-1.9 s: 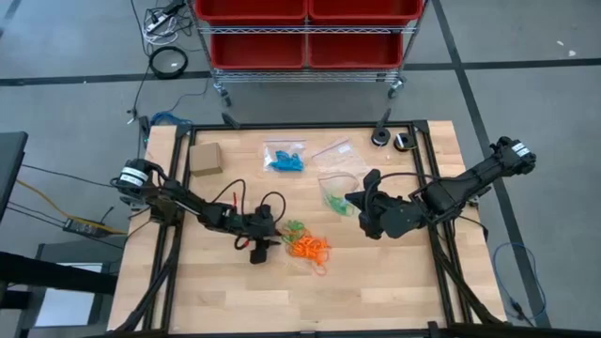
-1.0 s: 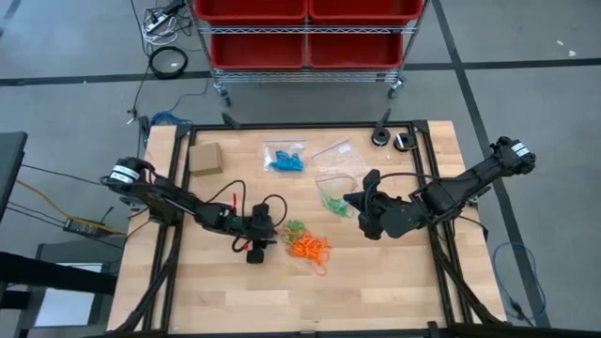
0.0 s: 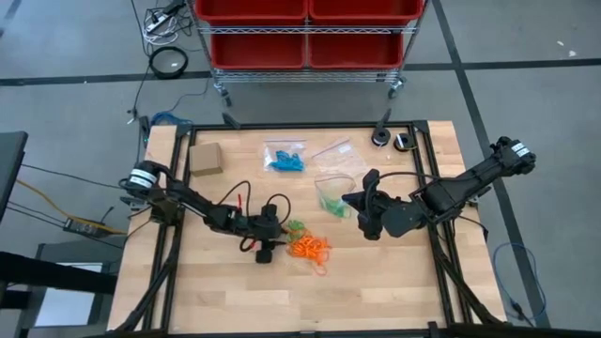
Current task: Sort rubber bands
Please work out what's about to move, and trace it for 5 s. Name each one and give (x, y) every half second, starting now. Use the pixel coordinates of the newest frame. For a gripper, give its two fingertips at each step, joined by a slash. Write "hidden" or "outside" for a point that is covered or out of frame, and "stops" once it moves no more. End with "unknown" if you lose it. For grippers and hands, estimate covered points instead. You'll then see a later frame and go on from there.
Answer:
clear zip bag with green rubber bands: (334, 196) (333, 197) (330, 201) (322, 210) (319, 209) (315, 208) (314, 207) (320, 203) (327, 200) (324, 205) (322, 210)
green rubber band: (296, 225) (300, 223) (300, 223) (300, 223) (300, 223) (300, 223) (300, 223) (300, 223) (300, 223) (296, 212) (293, 201)
robot's left gripper: (286, 232)/(286, 242) (294, 235)/(293, 240) (280, 223)/(280, 223) (294, 206)/(294, 206) (304, 197)/(304, 197) (306, 196)/(305, 206) (295, 180)/(294, 195) (278, 196)/(277, 209) (289, 211)/(288, 220) (297, 219)/(295, 225) (289, 212)/(289, 212)
robot's right gripper: (343, 198)/(343, 198) (342, 198)/(342, 198) (339, 201)/(339, 201) (330, 212)/(330, 212) (321, 212)/(321, 212) (320, 211)/(320, 211) (325, 206)/(325, 206) (335, 200)/(335, 200) (335, 201)/(335, 201) stops

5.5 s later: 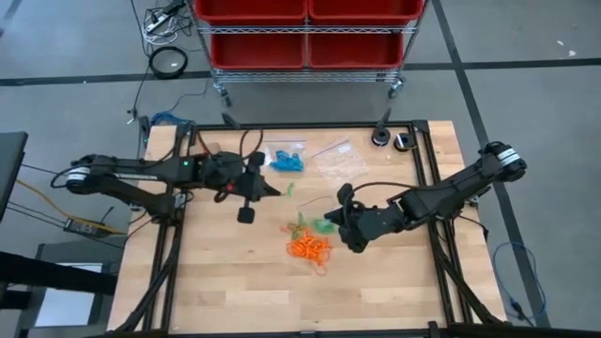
clear zip bag with green rubber bands: (319, 215) (314, 214) (314, 214) (316, 211) (322, 207) (328, 203) (331, 201) (331, 201) (331, 201) (323, 208) (314, 213)
green rubber band: (290, 190) (299, 206) (307, 216) (316, 220) (321, 216) (326, 213) (327, 211) (327, 211) (327, 211) (323, 219) (314, 224)
green rubber band: (300, 223) (299, 227) (299, 227) (299, 227) (299, 226) (299, 226) (299, 226) (299, 226) (293, 219) (290, 191) (304, 190)
robot's left gripper: (280, 195)/(280, 195) (297, 205)/(297, 205) (302, 197)/(300, 208) (284, 184)/(282, 196) (286, 205)/(284, 215) (295, 211)/(295, 221) (299, 208)/(298, 217) (303, 213)/(301, 222) (294, 216)/(294, 216) (290, 179)/(290, 179) (308, 179)/(308, 179)
robot's right gripper: (325, 216)/(325, 216) (318, 216)/(318, 216) (318, 216)/(318, 216) (324, 211)/(324, 211) (337, 204)/(337, 204) (340, 201)/(340, 201) (340, 201)/(340, 201) (340, 201)/(340, 201) (340, 201)/(340, 201) (331, 208)/(331, 208) (319, 214)/(319, 214)

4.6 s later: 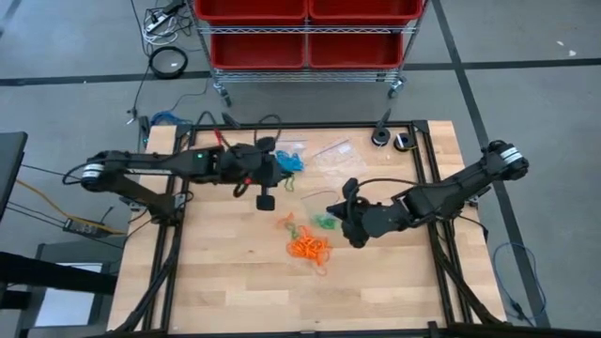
green rubber band: (289, 184) (305, 194) (309, 210) (311, 217) (316, 220) (317, 217) (318, 217) stops
green rubber band: (292, 230) (292, 230) (292, 230) (292, 230) (292, 230) (292, 230) (292, 230) (293, 229) (295, 225) (298, 221) (308, 207)
robot's left gripper: (293, 175)/(293, 175) (311, 185)/(310, 185) (312, 192)/(310, 202) (304, 192)/(302, 206) (290, 203)/(287, 217) (284, 228)/(282, 238) (291, 222)/(289, 232) (291, 223)/(288, 232) (289, 228)/(288, 229) (291, 225)/(291, 225) (304, 199)/(304, 199)

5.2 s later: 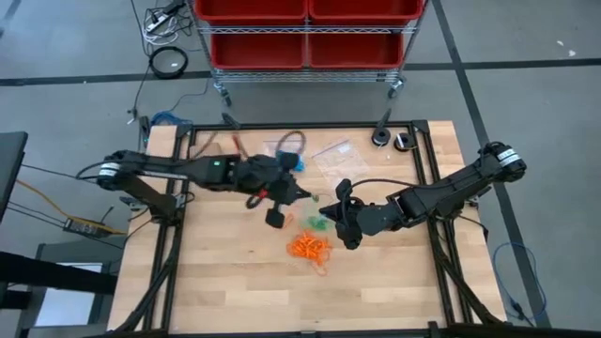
clear zip bag with green rubber bands: (316, 211) (317, 211) (316, 209) (315, 206) (310, 202) (310, 200) (311, 200) (312, 200) (309, 199) (305, 201) (302, 204)
green rubber band: (316, 223) (319, 223) (317, 220) (315, 217) (312, 213) (311, 212) (312, 211) (313, 211) (306, 207) (295, 207) (290, 210)
green rubber band: (317, 223) (321, 223) (319, 220) (317, 217) (314, 213) (313, 212) (314, 211) (314, 211) (308, 207) (298, 207) (292, 211)
green rubber band: (315, 198) (309, 208) (310, 209) (312, 210) (310, 209) (310, 208) (310, 207) (311, 207) (305, 203) (295, 204) (290, 207)
robot's left gripper: (310, 194)/(310, 195) (308, 197)/(306, 202) (301, 176)/(298, 188) (281, 169)/(279, 180) (276, 172)/(272, 184) (287, 182)/(280, 195) (296, 183)/(289, 196) (296, 186)/(292, 196) (294, 191)/(293, 194) (292, 196)/(292, 196) (292, 201)/(292, 201)
robot's right gripper: (320, 211)/(320, 211) (321, 211)/(321, 211) (322, 209)/(322, 209) (322, 208)/(322, 208) (318, 203)/(318, 203) (317, 200)/(317, 200) (317, 200)/(317, 200) (317, 200)/(317, 200) (317, 199)/(317, 199) (320, 202)/(320, 202) (319, 207)/(319, 207)

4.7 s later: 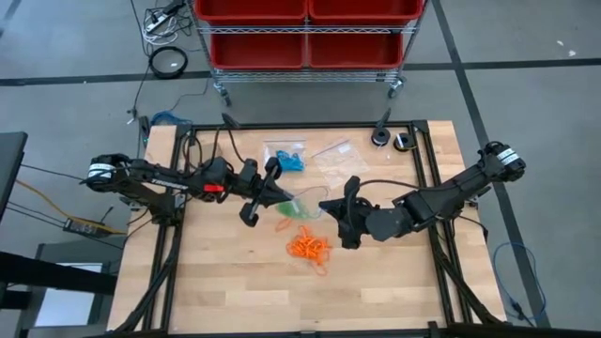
clear zip bag with green rubber bands: (303, 203) (300, 205) (305, 212) (306, 221) (308, 226) (308, 228) (307, 223) (304, 212) (303, 204) (305, 198) (305, 197)
green rubber band: (290, 208) (289, 211) (295, 220) (299, 229) (298, 230) (296, 228) (296, 223) (292, 214) (290, 208) (292, 204) (293, 203)
green rubber band: (293, 209) (292, 212) (298, 221) (301, 230) (300, 232) (298, 230) (299, 224) (294, 215) (293, 209) (295, 205) (296, 204)
green rubber band: (290, 206) (289, 208) (294, 217) (297, 227) (296, 229) (294, 226) (294, 220) (290, 212) (289, 206) (292, 202) (292, 200)
robot's left gripper: (292, 198)/(292, 198) (294, 202)/(294, 202) (296, 203)/(296, 203) (296, 209)/(296, 209) (297, 207)/(297, 207) (299, 211)/(299, 211) (302, 215)/(302, 215) (298, 203)/(298, 203) (290, 189)/(290, 189) stops
robot's right gripper: (320, 205)/(320, 205) (319, 206)/(319, 206) (324, 213)/(324, 213) (327, 222)/(327, 222) (336, 234)/(336, 234) (336, 245)/(336, 245) (334, 229)/(333, 229) (338, 219)/(332, 205) (349, 203)/(350, 187) (336, 199)/(339, 184) (328, 204)/(329, 190)

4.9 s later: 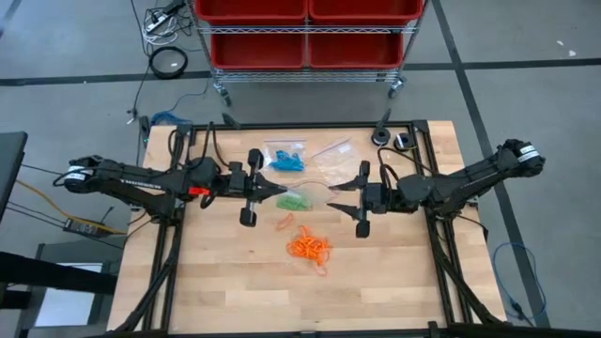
green rubber band: (293, 203) (293, 204) (295, 204) (298, 208) (303, 215) (310, 210) (314, 205) (316, 206) (318, 207) (317, 207) (306, 207)
green rubber band: (296, 204) (296, 205) (298, 205) (301, 208) (307, 215) (314, 210) (317, 205) (319, 206) (321, 207) (321, 207) (310, 207)
green rubber band: (292, 200) (292, 201) (294, 201) (297, 205) (302, 213) (309, 208) (313, 203) (315, 204) (317, 205) (316, 206) (305, 205)
robot's left gripper: (287, 189)/(287, 189) (287, 188)/(287, 188) (287, 189)/(287, 189) (287, 191)/(287, 191) (288, 188)/(285, 204) (288, 189)/(287, 201) (289, 186)/(288, 197) (289, 183)/(288, 194) (294, 183)/(293, 194) stops
robot's right gripper: (328, 204)/(329, 190) (328, 202)/(329, 192) (329, 198)/(329, 195) (329, 194)/(329, 194) (329, 195)/(329, 195) (329, 195)/(329, 195) (329, 191)/(329, 191) stops

